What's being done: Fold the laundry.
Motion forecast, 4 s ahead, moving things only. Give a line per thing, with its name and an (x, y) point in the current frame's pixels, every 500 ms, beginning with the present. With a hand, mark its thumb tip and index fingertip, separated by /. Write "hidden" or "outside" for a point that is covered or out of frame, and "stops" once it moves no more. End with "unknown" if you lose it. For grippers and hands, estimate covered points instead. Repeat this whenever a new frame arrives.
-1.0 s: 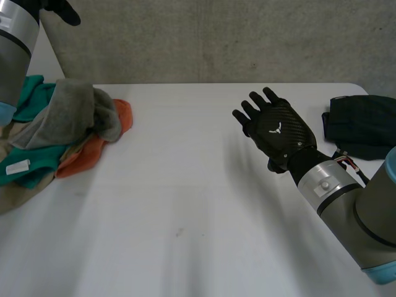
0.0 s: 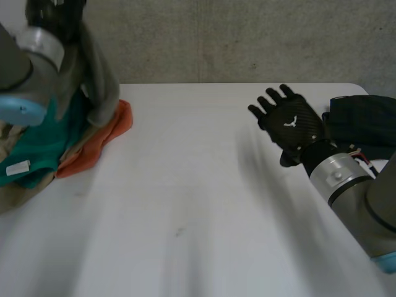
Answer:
grey towel: (87, 79) (220, 152) (219, 180) (213, 184) (224, 148) (226, 154) (218, 175) (217, 176) (215, 176)
left robot hand: (75, 38)/(82, 25) (180, 85)/(189, 67) (141, 138)/(156, 89) (133, 155)/(147, 103) (159, 158)/(174, 113) (186, 173)/(202, 131) (169, 175)/(185, 132) (145, 170)/(161, 140) (126, 166)/(142, 147)
right robot hand: (283, 163)/(250, 108) (314, 148)/(295, 87) (266, 207)/(248, 151) (239, 173)/(229, 149) (242, 85)/(234, 66) (268, 96)/(259, 68) (277, 171)/(263, 130) (260, 202)/(247, 166) (247, 226)/(235, 196)

